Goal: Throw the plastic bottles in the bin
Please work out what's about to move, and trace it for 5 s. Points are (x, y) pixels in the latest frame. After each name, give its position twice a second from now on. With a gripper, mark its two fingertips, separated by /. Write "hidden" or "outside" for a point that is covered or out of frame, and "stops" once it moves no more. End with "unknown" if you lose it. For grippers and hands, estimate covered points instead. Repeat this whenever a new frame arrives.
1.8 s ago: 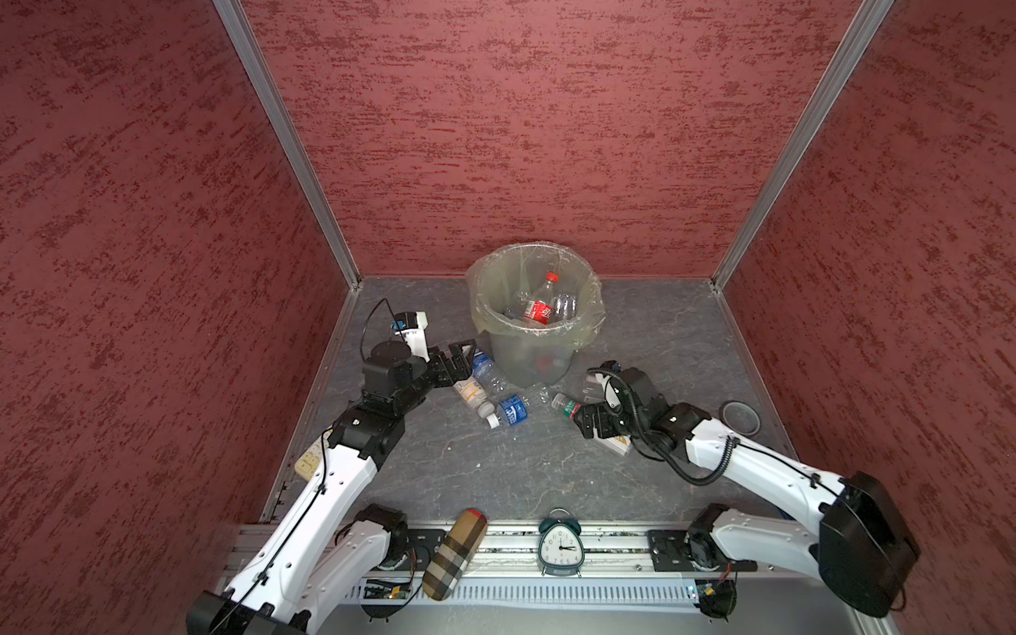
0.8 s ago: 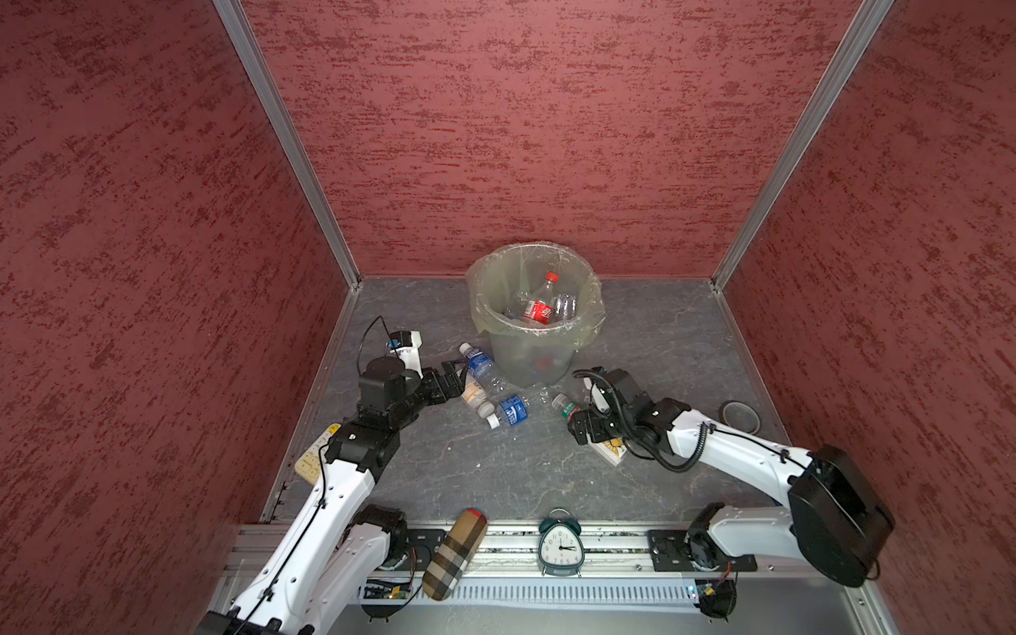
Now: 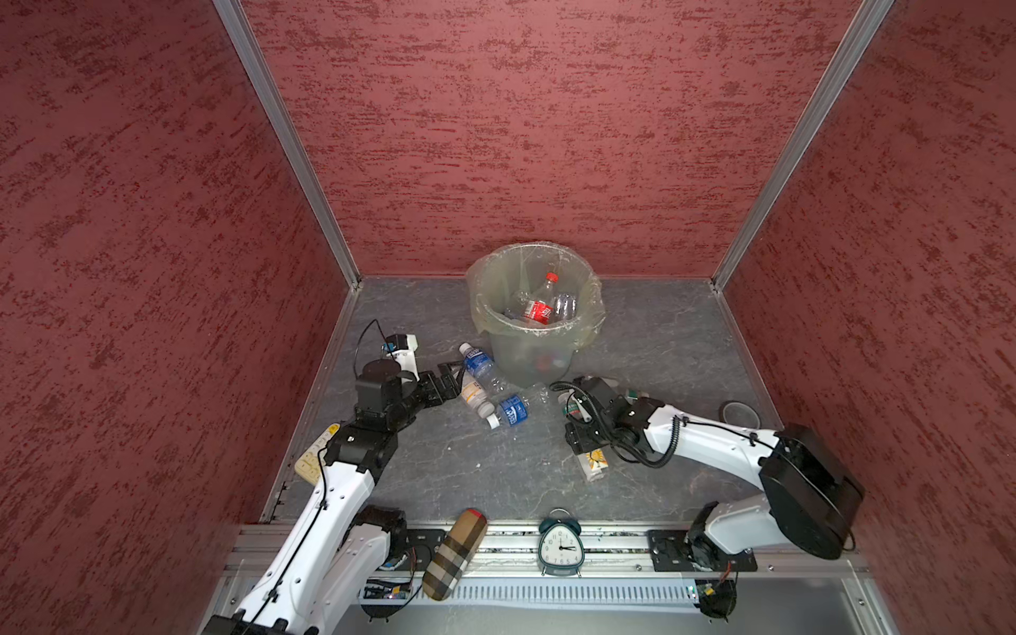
clear bottle with yellow label: (586, 440) (587, 440) (590, 438) (597, 439) (608, 437) (614, 432) (608, 427) (605, 418) (616, 391) (568, 326) (532, 291)
robot's left gripper: (431, 373)/(464, 364) (431, 376)/(463, 367) (431, 376)/(463, 367) (435, 381)/(468, 373) (439, 382)/(473, 377) (442, 385)/(477, 381) (444, 392)/(479, 389) (446, 399)/(482, 397) (449, 405)/(485, 402) (449, 410)/(484, 407) (450, 413)/(484, 409)
robot's right gripper: (567, 439)/(593, 429) (571, 442)/(590, 434) (573, 438)/(592, 431) (576, 437)/(596, 430) (588, 433)/(609, 427) (596, 432)/(616, 425) (588, 433)/(608, 424) (587, 425)/(608, 414) (597, 401)/(620, 392) (586, 269)/(613, 267) (540, 237)/(585, 232)

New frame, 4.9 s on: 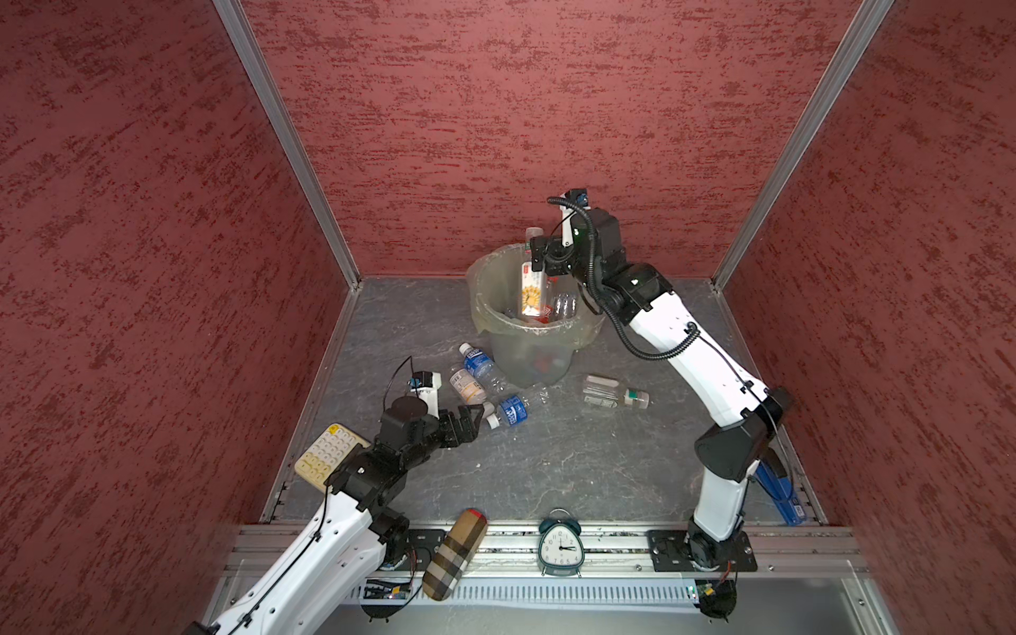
clear bottle with yellow label: (533, 279) (527, 324) stops
robot's left gripper: (449, 413)/(483, 409) (451, 414)/(485, 409) (451, 404)/(487, 396) (447, 400)/(482, 387) (449, 395)/(481, 381) (451, 398)/(481, 383) (454, 402)/(482, 388) (456, 402)/(481, 390) (458, 401)/(478, 390) (453, 400)/(472, 390) (446, 398)/(465, 390)
robot's right gripper: (535, 239)/(579, 234) (573, 237)/(621, 233) (590, 296)/(636, 291) (605, 341)/(648, 340) (610, 369)/(652, 370) (609, 372)/(650, 373) (607, 376)/(647, 378) (607, 377)/(643, 379) (607, 378)/(640, 379) stops

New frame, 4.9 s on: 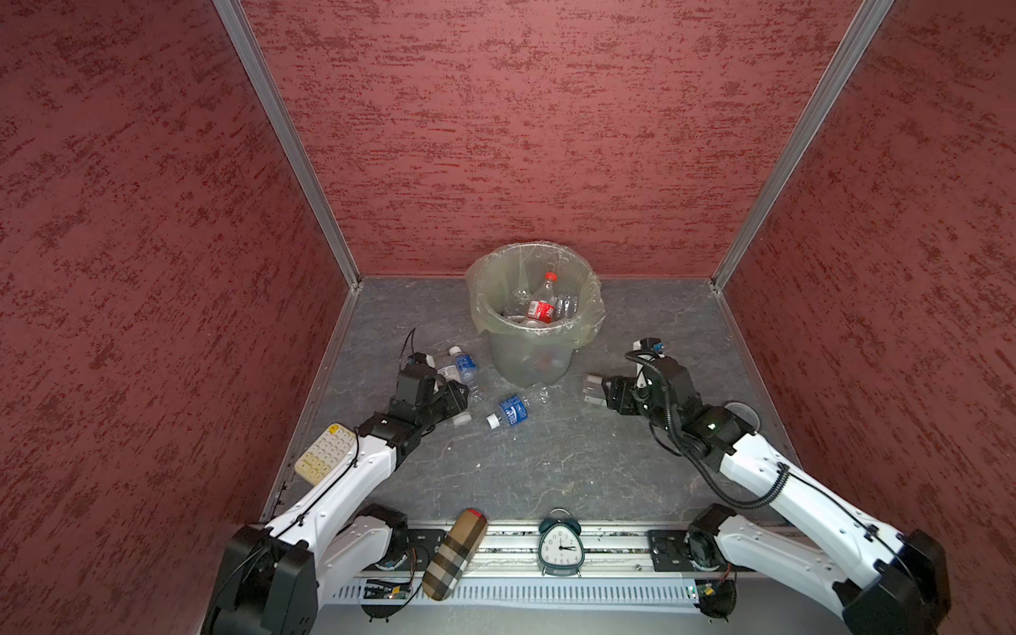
clear bottle with pale orange label: (454, 394) (440, 392) (444, 377) (470, 323) (497, 269) (530, 301) (523, 320) stops
robot's left gripper: (448, 398)/(467, 389) (438, 400)/(457, 394) (434, 404)/(453, 402) (436, 399)/(455, 401) (487, 283)/(508, 284) (497, 243)/(533, 239) (472, 283)/(508, 280) (447, 342)/(481, 337) (437, 371)/(470, 365) stops

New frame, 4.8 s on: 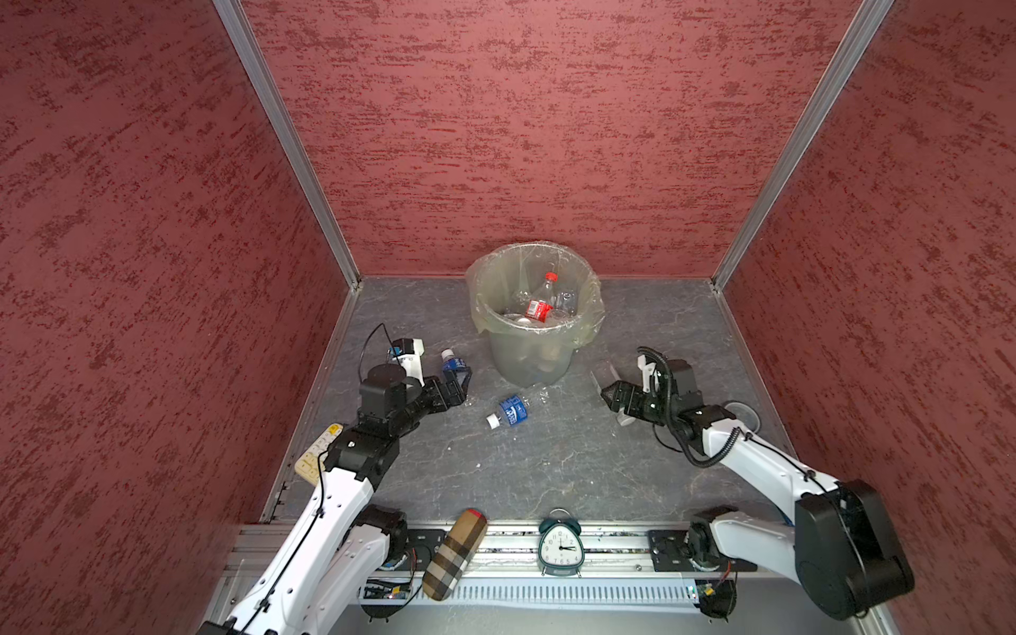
square clear bottle with green neck band: (614, 394) (614, 395) (614, 395) (613, 394) (613, 394) (613, 395) (619, 398) (618, 403) (622, 404) (621, 376) (568, 314)
robot's left gripper: (437, 378)/(470, 371) (436, 379)/(468, 371) (439, 395)/(471, 386) (441, 399)/(472, 389) (443, 402)/(474, 392) (451, 404)/(481, 395) (457, 407)/(488, 400) (470, 410)/(503, 408) (476, 407)/(510, 407) stops
robot's right gripper: (602, 392)/(632, 401) (601, 381)/(633, 388) (599, 372)/(626, 376) (596, 380)/(624, 381) (595, 384)/(621, 384) (598, 386)/(618, 385) (606, 387)/(627, 387) (606, 394)/(626, 392) (609, 399)/(628, 394) (611, 386)/(630, 380) (552, 267)/(578, 262)

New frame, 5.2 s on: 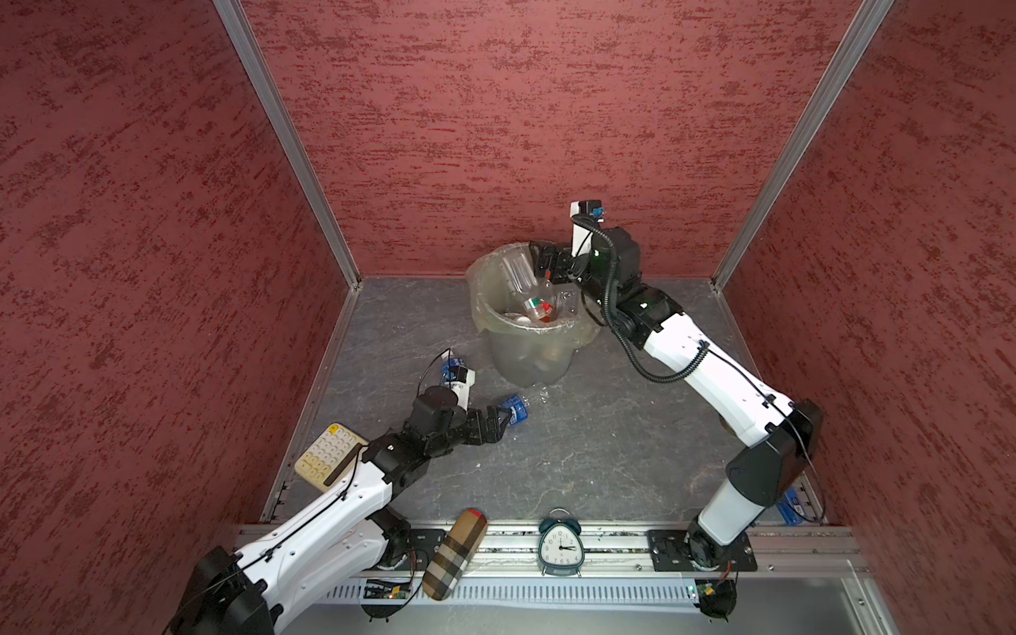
square clear bottle with green neck band: (525, 283) (540, 306) stops
water bottle with blue label: (518, 408) (518, 408) (518, 408) (518, 408) (518, 409) (521, 411) (522, 413) (521, 416) (518, 422) (505, 419) (484, 411)
robot's left gripper: (478, 412)/(511, 414) (479, 410)/(513, 412) (484, 395)/(519, 400) (496, 390)/(532, 400) (503, 398)/(537, 413) (508, 399)/(540, 416) (512, 403)/(540, 420) (515, 408)/(537, 423) (513, 411)/(533, 425) (499, 412)/(521, 425) (473, 403)/(498, 412)
robot's right gripper: (533, 241)/(573, 238) (573, 236)/(617, 233) (591, 289)/(633, 286) (608, 324)/(650, 323) (618, 347)/(659, 348) (620, 354)/(662, 356) (621, 355)/(662, 357) (620, 358)/(661, 360) (619, 363)/(660, 365) (617, 368)/(657, 371) (613, 379)/(652, 382)

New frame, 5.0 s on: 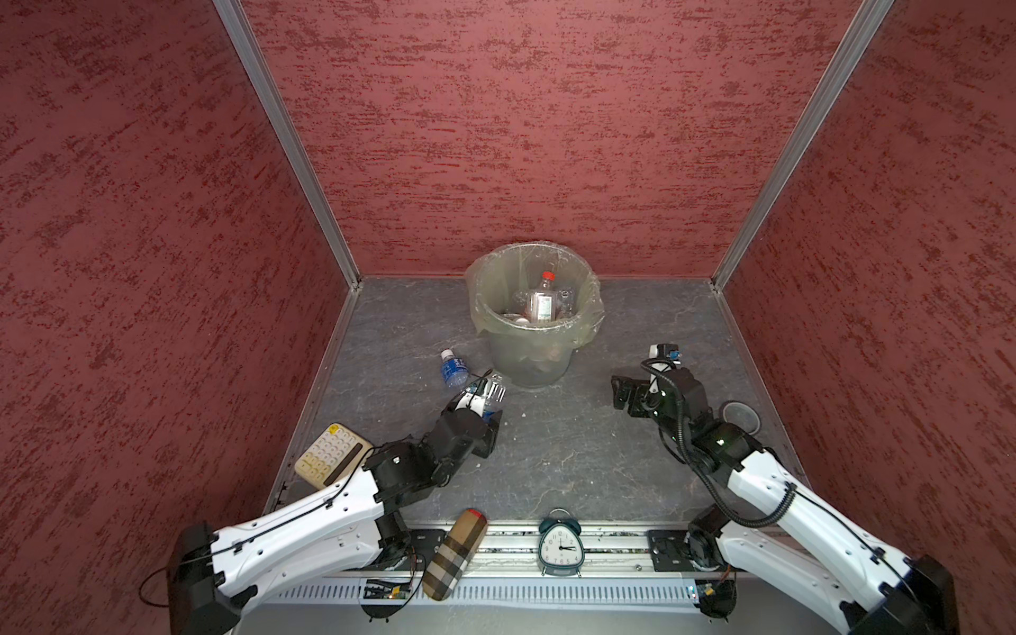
water bottle with blue label: (486, 411) (459, 403) (463, 367) (498, 306) (513, 296) stops
robot's left gripper: (475, 403)/(500, 413) (451, 403)/(477, 409) (454, 383)/(480, 391) (484, 255)/(522, 258) (475, 240)/(514, 241) (463, 274)/(501, 273) (445, 321)/(483, 316) (438, 354)/(475, 346) (439, 375)/(474, 363) stops
robot's right gripper: (613, 378)/(652, 381) (606, 381)/(644, 383) (605, 382)/(643, 384) (606, 380)/(643, 382) (606, 383)/(643, 384) (601, 385)/(637, 387) stops

